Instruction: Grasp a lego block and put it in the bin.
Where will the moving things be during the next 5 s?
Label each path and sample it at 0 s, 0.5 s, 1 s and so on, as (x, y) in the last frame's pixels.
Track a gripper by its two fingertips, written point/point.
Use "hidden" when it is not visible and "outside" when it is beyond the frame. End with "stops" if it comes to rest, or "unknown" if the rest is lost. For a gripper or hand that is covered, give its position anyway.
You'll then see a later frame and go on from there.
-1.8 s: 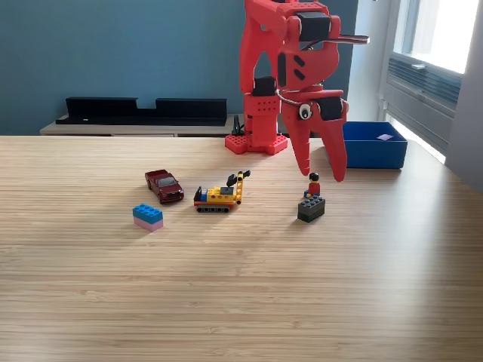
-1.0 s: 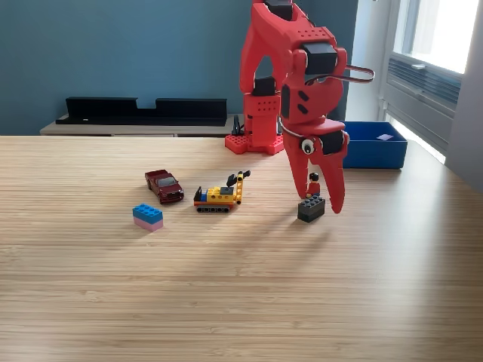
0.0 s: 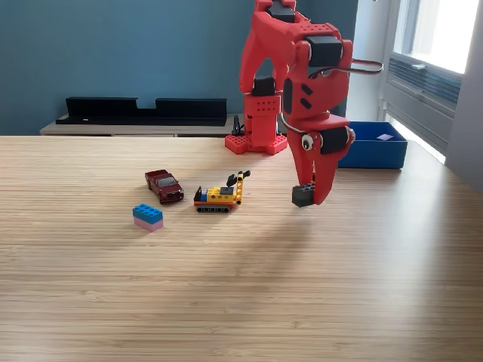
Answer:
black lego block: (305, 194) (350, 161) (384, 135) (392, 128) (386, 135) (381, 141) stops
gripper: (312, 200)/(316, 203) (346, 168)/(351, 171) (383, 140)/(389, 142) (386, 127)/(392, 128) (380, 129)/(400, 132) (397, 129)/(397, 129) (332, 151)/(332, 151) (328, 152)/(328, 152) (325, 149)/(326, 149) (263, 150)/(263, 150) (234, 188)/(234, 188)

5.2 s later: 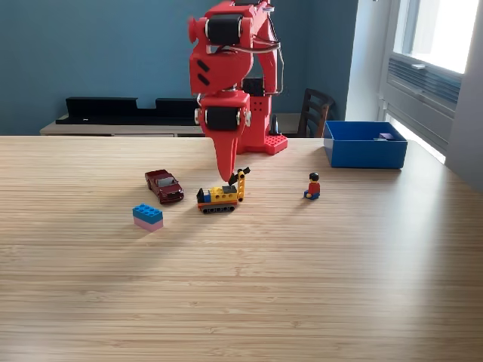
yellow lego excavator: (223, 195) (223, 195) (223, 195) (223, 195) (223, 195) (223, 195) (223, 195) (223, 195) (269, 166) (327, 129) (372, 114)
gripper: (230, 180)/(229, 182) (228, 174)/(226, 183) (223, 178)/(228, 191) (222, 190)/(229, 202) (218, 195)/(225, 205) (223, 196)/(229, 204) (223, 197)/(228, 204) (223, 197)/(226, 201) (222, 169)/(224, 173) (306, 134)/(314, 136) (375, 113)/(388, 114)

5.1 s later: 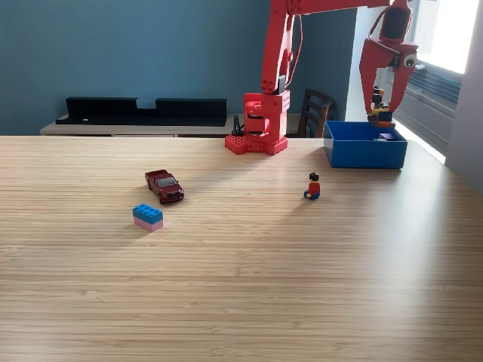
yellow lego excavator: (380, 112) (374, 110) (361, 139) stops
dark red toy pickup truck: (165, 186) (165, 186) (165, 186) (165, 186) (165, 186) (165, 186) (165, 186) (165, 186) (165, 186) (169, 185) (174, 183)
gripper: (372, 114)/(383, 115) (366, 111)/(376, 112) (365, 113)/(382, 114) (356, 114)/(356, 114) (298, 119)/(298, 119) (298, 119)/(298, 119) (268, 125)/(268, 125) (196, 147)/(196, 147) (187, 158)/(175, 159) (194, 178)/(163, 188) (184, 188)/(165, 192)

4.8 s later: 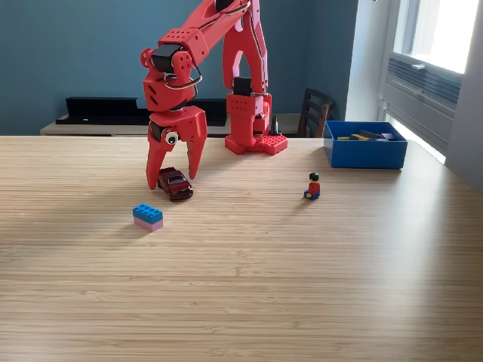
dark red toy pickup truck: (174, 184) (174, 182) (164, 150) (272, 139) (376, 114) (376, 120) (369, 129) (364, 135) stops
gripper: (189, 183)/(160, 191) (179, 188)/(165, 191) (167, 156)/(153, 159) (274, 145)/(271, 150) (375, 123)/(388, 125) (371, 120)/(384, 123) (365, 122)/(386, 125) (363, 127)/(364, 127) (306, 145)/(306, 145) (272, 149)/(272, 149) (272, 159)/(272, 159)

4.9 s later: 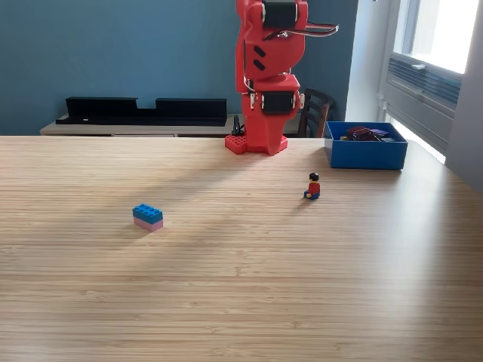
red and blue lego minifigure: (312, 186) (312, 186) (312, 186) (312, 186) (310, 186) (308, 185) (308, 173) (365, 123) (383, 109) (381, 120) (379, 131)
gripper: (273, 157)/(273, 157) (293, 164)/(298, 169) (307, 166)/(325, 174) (306, 179)/(325, 185) (304, 189)/(320, 195) (308, 192)/(310, 192) (308, 178)/(310, 178) (366, 128)/(368, 128) (383, 114)/(385, 114) (376, 120)/(398, 121) (362, 132)/(362, 132)

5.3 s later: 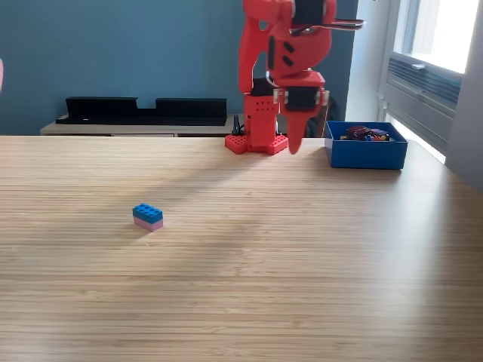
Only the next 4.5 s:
blue and pink lego block: (148, 217) (148, 217) (148, 217) (148, 217) (148, 217) (148, 217) (148, 217) (148, 217) (152, 215) (169, 208)
gripper: (297, 154)/(297, 154) (247, 171)/(247, 171) (227, 179)/(227, 179) (200, 187)/(197, 188) (163, 186)/(146, 184) (151, 176)/(131, 172) (154, 202)/(133, 206) (148, 214)/(126, 220) (150, 218)/(143, 220) (163, 211)/(156, 214)

